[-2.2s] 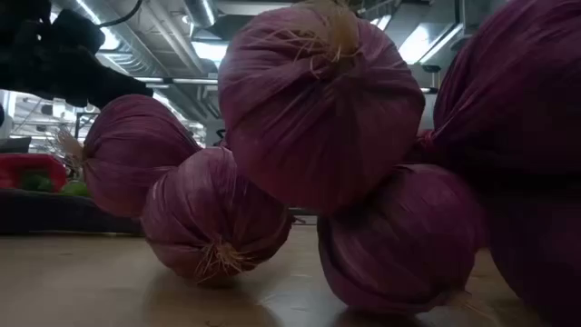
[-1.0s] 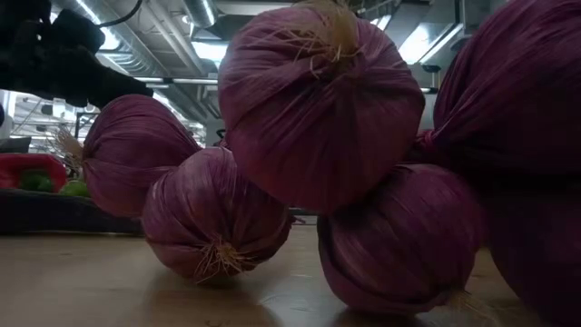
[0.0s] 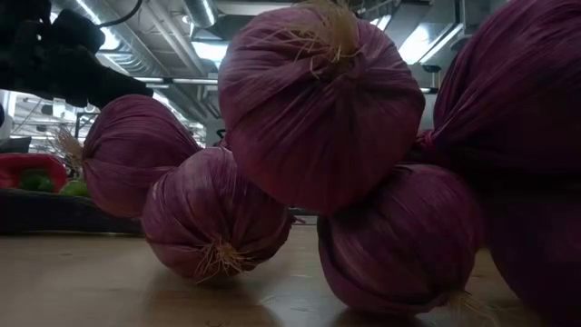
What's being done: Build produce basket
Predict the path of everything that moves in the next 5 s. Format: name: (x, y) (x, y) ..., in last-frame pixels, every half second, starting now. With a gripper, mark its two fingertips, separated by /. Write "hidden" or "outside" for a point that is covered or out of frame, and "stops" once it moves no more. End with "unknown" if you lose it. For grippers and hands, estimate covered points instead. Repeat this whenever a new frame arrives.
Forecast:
robot's left gripper: (150, 90)/(143, 85) (150, 90)/(143, 85) (150, 90)/(143, 85) (149, 90)/(142, 84) (148, 90)/(141, 84) (148, 90)/(141, 84) (148, 90)/(141, 84) (151, 73)/(144, 66) (148, 16)/(142, 7) (140, 16)/(130, 4) (166, 50)/(162, 39)
robot's right gripper: (471, 88)/(454, 100) (471, 88)/(454, 100) (471, 88)/(454, 100) (471, 88)/(454, 100) (471, 88)/(454, 100) (471, 88)/(454, 100) (471, 88)/(454, 100) (471, 88)/(454, 100) (471, 88)/(454, 100) (471, 74)/(453, 91) (462, 36)/(450, 57)

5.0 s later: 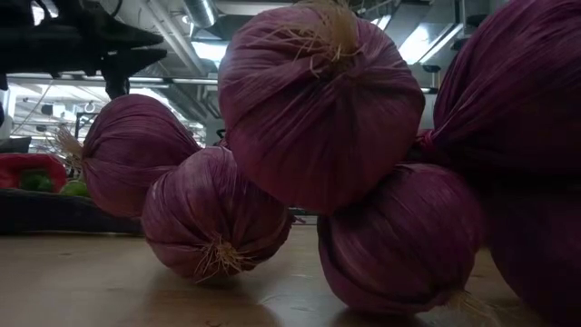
robot's left gripper: (166, 50)/(162, 39) (170, 29)/(165, 17) outside (207, 46)/(214, 43) (175, 90)/(183, 88) (179, 141)/(187, 141) (191, 175)/(200, 174) (196, 175)/(204, 174) (196, 174)/(204, 174) (198, 174)/(200, 174) (204, 154)/(204, 154)
robot's right gripper: (462, 36)/(450, 57) (439, 40)/(434, 58) (426, 66)/(425, 82) (427, 71)/(426, 87) (427, 73)/(426, 89) (424, 82)/(423, 96) (420, 93)/(421, 106) stops

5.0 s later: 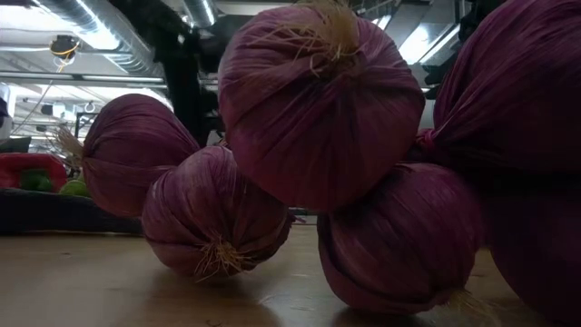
robot's left gripper: (204, 154)/(204, 154) (217, 79)/(217, 79) (264, 23)/(264, 23) (288, 34)/(288, 34) (300, 36)/(300, 36) (302, 48)/(304, 46) (299, 53)/(303, 50) (258, 77)/(262, 77) (206, 90)/(211, 90) (154, 105)/(160, 107) (139, 114)/(146, 116)
robot's right gripper: (420, 95)/(421, 108) (421, 95)/(421, 108) (421, 95)/(421, 108) (421, 95)/(420, 107) (421, 95)/(420, 108) (421, 95)/(421, 108) (421, 96)/(421, 108) (423, 100)/(423, 113) (423, 100)/(423, 113) (420, 110)/(421, 122) (416, 111)/(417, 123)

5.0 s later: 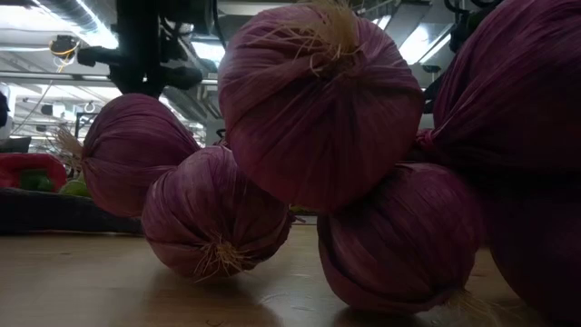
robot's left gripper: (139, 114)/(146, 116) (121, 133)/(122, 133) (99, 121)/(101, 122) (72, 133)/(73, 134) (102, 156)/(104, 156) (106, 162)/(108, 163) (146, 137)/(148, 138) (113, 149)/(114, 149) (79, 150)/(80, 151) (93, 183)/(94, 184) (166, 173)/(167, 173)
robot's right gripper: (416, 111)/(417, 123) (416, 111)/(417, 123) (416, 112)/(417, 124) (415, 115)/(416, 126) (414, 120)/(416, 131) (414, 121)/(416, 132) stops

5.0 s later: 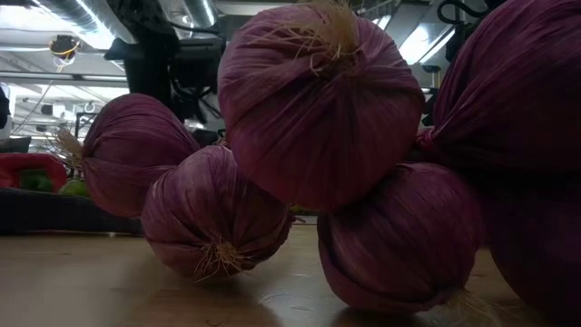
robot's left gripper: (166, 173)/(167, 173) (166, 170)/(168, 170) (153, 162)/(154, 163) (112, 172)/(113, 172) (148, 186)/(148, 186) (172, 182)/(172, 182) (173, 169)/(173, 169) (140, 159)/(140, 159) (111, 171)/(111, 171) (95, 188)/(95, 188) (102, 188)/(102, 188)

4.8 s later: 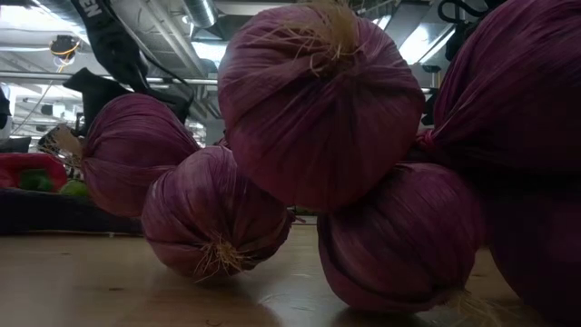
robot's left gripper: (104, 182)/(104, 182) (121, 202)/(121, 202) (127, 199)/(127, 199) (163, 168)/(163, 168) (158, 167)/(163, 169) (133, 180)/(141, 184) (117, 184)/(129, 190) (130, 143)/(142, 144) (137, 135)/(149, 138) (118, 175)/(132, 176) (146, 180)/(158, 180)

